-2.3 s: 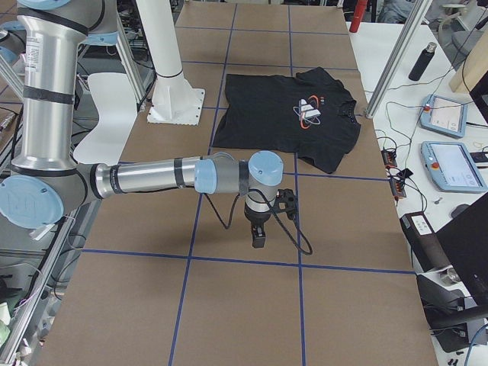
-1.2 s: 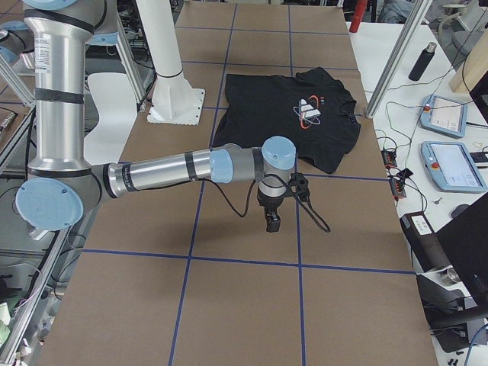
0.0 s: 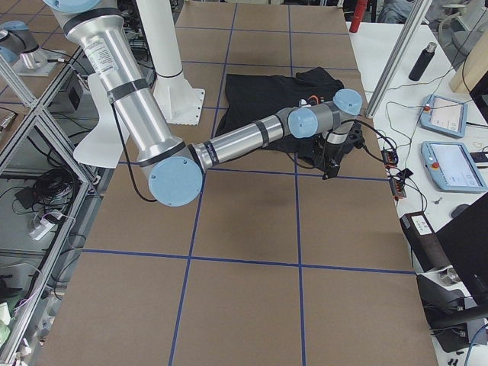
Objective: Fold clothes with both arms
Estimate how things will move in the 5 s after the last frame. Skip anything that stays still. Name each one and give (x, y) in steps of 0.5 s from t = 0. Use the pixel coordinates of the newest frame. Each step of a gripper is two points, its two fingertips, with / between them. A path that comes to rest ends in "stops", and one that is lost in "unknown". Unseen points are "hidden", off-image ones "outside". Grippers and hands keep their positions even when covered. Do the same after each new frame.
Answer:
robot's left gripper: outside (306, 8)/(300, 14) (305, 13)/(299, 19) stops
robot's right gripper: (314, 160)/(324, 178) (328, 154)/(335, 171) (333, 155)/(339, 172) (332, 161)/(337, 175) (330, 168)/(334, 177) (333, 169)/(334, 171) (336, 158)/(337, 158) (333, 131)/(333, 131) (329, 118)/(329, 118) stops

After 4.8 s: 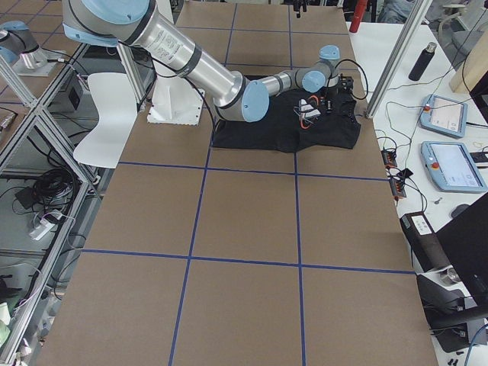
robot's left gripper: (304, 14)/(298, 19) (304, 16)/(298, 21) (308, 23)/(303, 29) (313, 40)/(311, 46) (316, 54)/(316, 62) (320, 61)/(321, 68) (319, 67)/(319, 72) (319, 69)/(319, 71) (321, 68)/(321, 68) (322, 70)/(322, 70) (317, 86)/(317, 86)
robot's right gripper: (328, 114)/(328, 115) (328, 111)/(328, 115) (331, 100)/(332, 113) (333, 112)/(335, 126) (328, 138)/(333, 153) (327, 144)/(332, 159) stops

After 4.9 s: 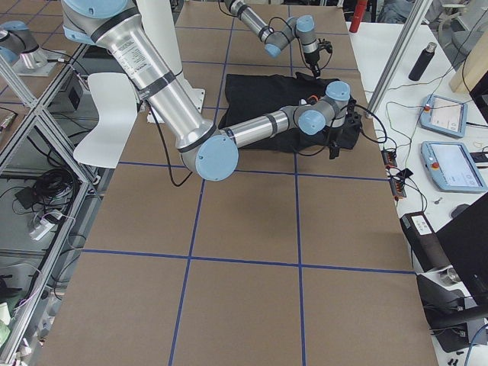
robot's left gripper: (317, 83)/(317, 83) (318, 91)/(319, 92) (319, 89)/(321, 92) (304, 77)/(306, 83) (280, 67)/(280, 71) (255, 66)/(253, 71) (236, 73)/(235, 78) (232, 73)/(231, 79) (230, 74)/(229, 80) stops
robot's right gripper: (326, 142)/(331, 158) (325, 143)/(330, 158) (325, 142)/(330, 158) (315, 138)/(319, 154) (279, 135)/(280, 151) (245, 131)/(244, 147) (236, 129)/(234, 145) stops

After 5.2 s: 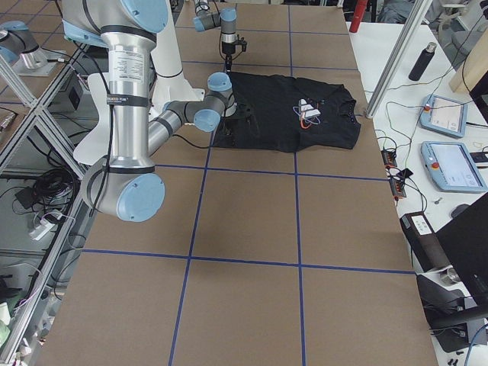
black printed t-shirt: (287, 114) (287, 114) (287, 114) (286, 113) (286, 113) (286, 113) (286, 112) (280, 111) (267, 108) (265, 108) (272, 109)
robot's left gripper: (228, 76)/(228, 77) (228, 76)/(228, 76) (228, 76)/(228, 76) (228, 76)/(228, 76) (227, 76)/(227, 76) (227, 76)/(227, 76) (227, 76)/(227, 76) (224, 73)/(224, 73) (215, 62)/(215, 62) (212, 51)/(212, 51) (240, 56)/(240, 56)
robot's right gripper: (235, 129)/(233, 145) (230, 130)/(226, 145) (223, 131)/(219, 145) (220, 135)/(217, 148) (219, 139)/(216, 148) (218, 141)/(217, 145) (218, 142)/(218, 142) (215, 132)/(215, 132) (201, 116)/(201, 116) (196, 108)/(196, 108) (218, 111)/(218, 111)

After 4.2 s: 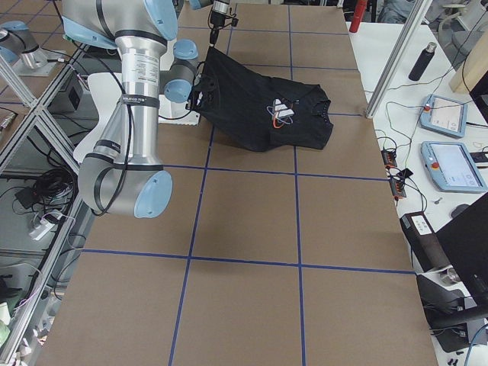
black printed t-shirt: (261, 107) (268, 108) (275, 110) (281, 112) (285, 112) (288, 112) (291, 112) stops
robot's left gripper: (211, 53)/(211, 53) (223, 52)/(223, 52) (253, 59)/(253, 59) (270, 57)/(270, 57) (283, 56)/(283, 56) (300, 61)/(300, 61) (308, 65)/(309, 65) (315, 71)/(315, 71) (313, 74)/(313, 74) (315, 71)/(315, 75) (310, 60)/(307, 67)
robot's right gripper: (195, 110)/(195, 110) (203, 109)/(203, 109) (232, 113)/(232, 113) (254, 111)/(254, 111) (276, 110)/(276, 111) (295, 114)/(295, 114) (305, 119)/(305, 119) (311, 126)/(311, 127) (313, 133)/(313, 133) (315, 137)/(315, 139) (316, 127)/(314, 140)

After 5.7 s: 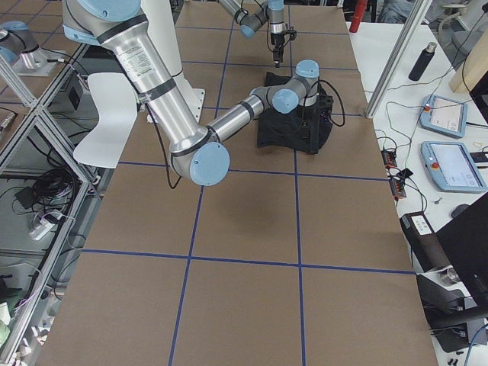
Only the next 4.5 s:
black printed t-shirt: (294, 114) (294, 114) (294, 114) (293, 112) (292, 104) (294, 98) (301, 92) (307, 87) (309, 87) (311, 88)
robot's left gripper: (280, 64)/(277, 69) (268, 72)/(265, 76) (267, 75)/(265, 78) (266, 77)/(266, 77) (271, 71)/(270, 71) (293, 60)/(293, 60) (320, 58)/(320, 59) (326, 50)/(325, 53) (320, 44)/(315, 51) (319, 44)/(314, 51)
robot's right gripper: (305, 124)/(304, 139) (303, 124)/(302, 138) (303, 123)/(302, 138) (302, 122)/(301, 137) (301, 122)/(300, 137) (299, 121)/(299, 136) (297, 120)/(296, 135) (293, 117)/(293, 131) (296, 104)/(294, 117) (292, 102)/(289, 116)

